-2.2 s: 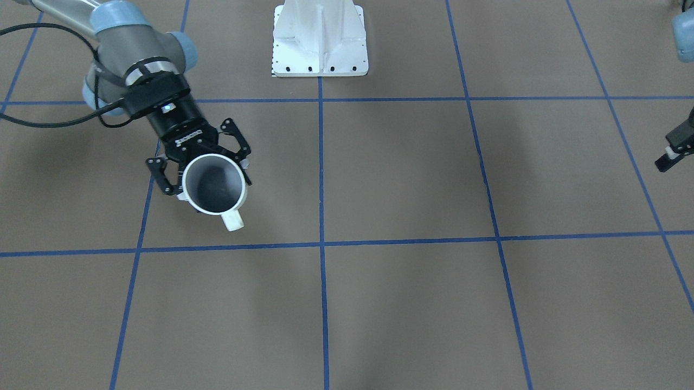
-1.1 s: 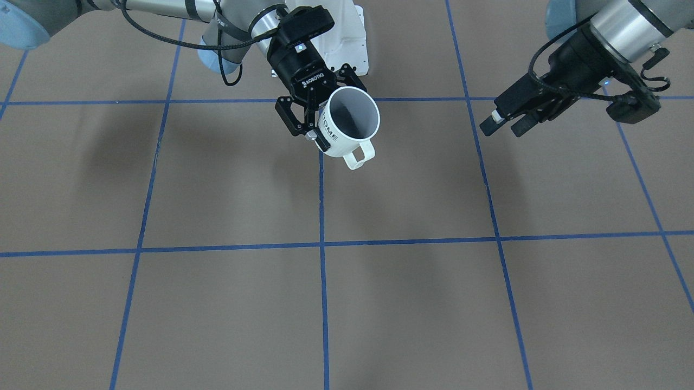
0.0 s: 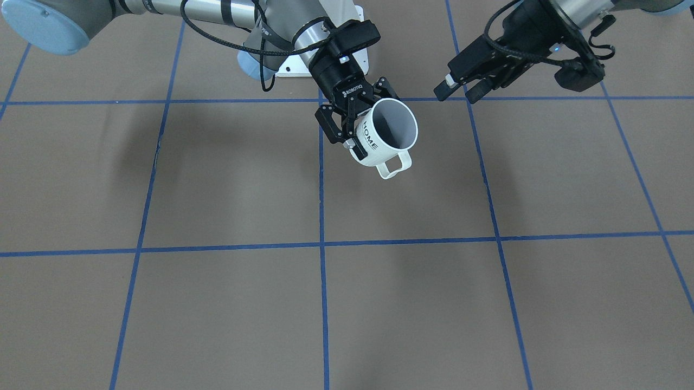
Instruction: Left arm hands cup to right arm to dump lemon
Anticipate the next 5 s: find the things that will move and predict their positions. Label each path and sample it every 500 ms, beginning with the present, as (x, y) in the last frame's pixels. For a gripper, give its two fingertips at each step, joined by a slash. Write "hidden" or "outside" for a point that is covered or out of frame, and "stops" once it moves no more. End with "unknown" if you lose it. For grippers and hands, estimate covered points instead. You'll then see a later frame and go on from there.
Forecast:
white HOME mug: (382, 134) (382, 130) (382, 125) (383, 120) (383, 120) (383, 120) (382, 118) (380, 114) (378, 109) (378, 109) (385, 119)
robot's left gripper: (468, 100)/(439, 96) (440, 101)/(410, 98) (437, 103)/(408, 100) (425, 102)/(403, 99) (415, 99)/(395, 97) (411, 100)/(396, 98) (406, 101)/(400, 100) (404, 101)/(399, 100) (403, 101)/(400, 101) stops
robot's right gripper: (400, 140)/(367, 160) (397, 142)/(365, 159) (398, 134)/(366, 150) (399, 129)/(368, 144) (399, 128)/(368, 144) (399, 128)/(367, 143) (399, 124)/(368, 139) (399, 122)/(367, 136) (398, 116)/(362, 129) (389, 111)/(352, 124) (376, 104)/(338, 117)

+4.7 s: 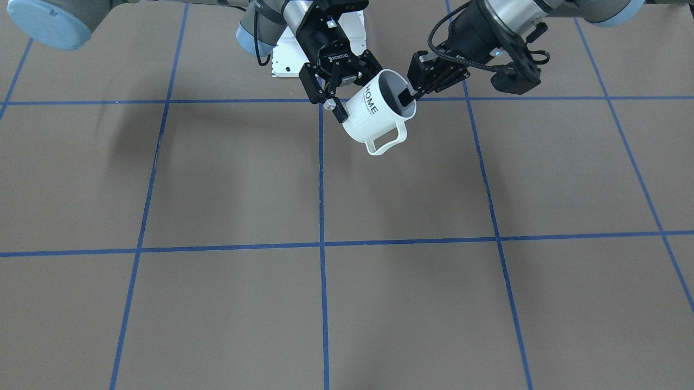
white HOME mug: (378, 109) (389, 124) (399, 138) (421, 156) (475, 181) (524, 185) (573, 189) (584, 189) (580, 187) stops
robot's left gripper: (403, 102)/(402, 102) (404, 107)/(402, 107) (411, 116)/(409, 116) (441, 146)/(439, 147) (500, 171)/(499, 171) (563, 174)/(561, 174) (605, 180)/(603, 180) (608, 181)/(606, 181) (597, 181)/(591, 181) (611, 178)/(581, 176) outside/(661, 165)
robot's right gripper: (383, 108)/(345, 121) (375, 102)/(337, 114) (373, 87)/(337, 96) (367, 91)/(325, 99) (341, 135)/(295, 147) (303, 185)/(254, 203) (261, 203)/(211, 225) (210, 195)/(157, 213) (194, 190)/(140, 205) (185, 190)/(130, 205) (125, 188)/(63, 203)

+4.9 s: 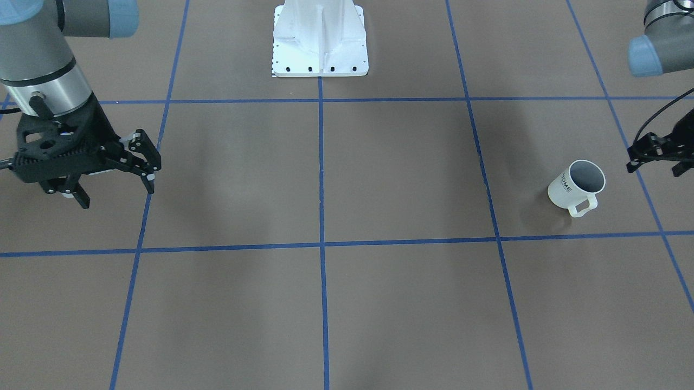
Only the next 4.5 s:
robot's left gripper: (693, 172)/(649, 168) outside outside outside outside outside stops
robot's right gripper: (137, 190)/(76, 204) (31, 177)/outside outside outside outside stops

